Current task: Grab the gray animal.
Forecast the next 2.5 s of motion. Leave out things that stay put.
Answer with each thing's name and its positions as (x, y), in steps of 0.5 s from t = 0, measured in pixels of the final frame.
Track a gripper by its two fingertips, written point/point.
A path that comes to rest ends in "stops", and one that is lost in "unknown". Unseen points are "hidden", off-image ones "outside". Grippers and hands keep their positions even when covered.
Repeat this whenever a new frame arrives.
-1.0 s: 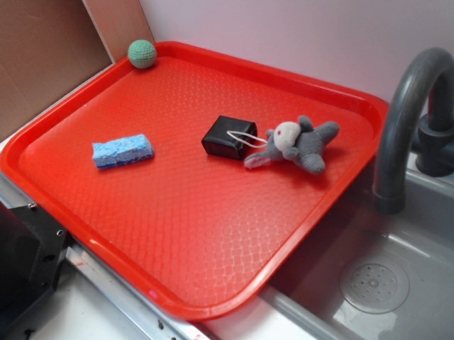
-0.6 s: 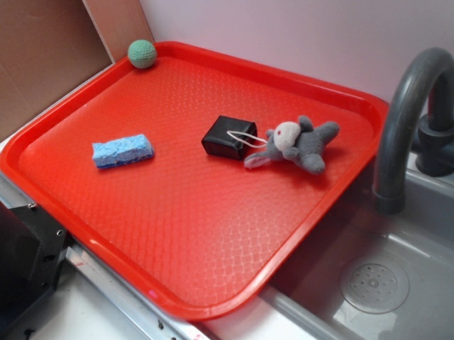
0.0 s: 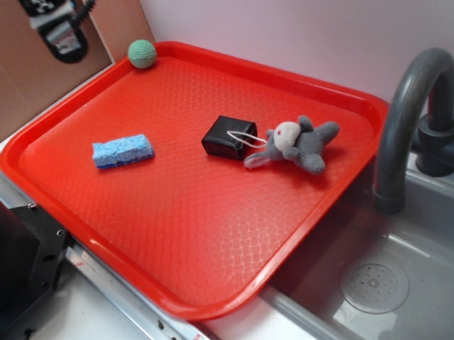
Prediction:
gray plush animal: (297, 145) (297, 145) (297, 145) (297, 148) (287, 149) (277, 149)
robot's right gripper: (76, 22)/(86, 50) (191, 46)/(194, 83) (275, 80)/(279, 121) (305, 130)/(303, 168) (299, 149)/(296, 182) (273, 136)/(272, 161)

